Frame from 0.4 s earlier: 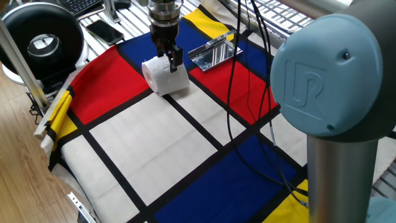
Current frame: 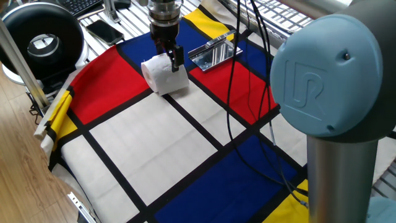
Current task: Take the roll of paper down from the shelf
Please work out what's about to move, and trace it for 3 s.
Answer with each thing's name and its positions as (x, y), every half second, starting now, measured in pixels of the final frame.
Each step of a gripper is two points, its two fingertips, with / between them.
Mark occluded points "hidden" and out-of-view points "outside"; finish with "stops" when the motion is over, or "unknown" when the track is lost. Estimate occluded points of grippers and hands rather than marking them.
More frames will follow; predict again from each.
gripper: (173, 70)/(162, 57) (165, 64)/(164, 63) (168, 66)/(162, 55) (175, 62)/(167, 50) (176, 57)/(168, 45) (176, 53)/(169, 42) (178, 46)/(173, 37)

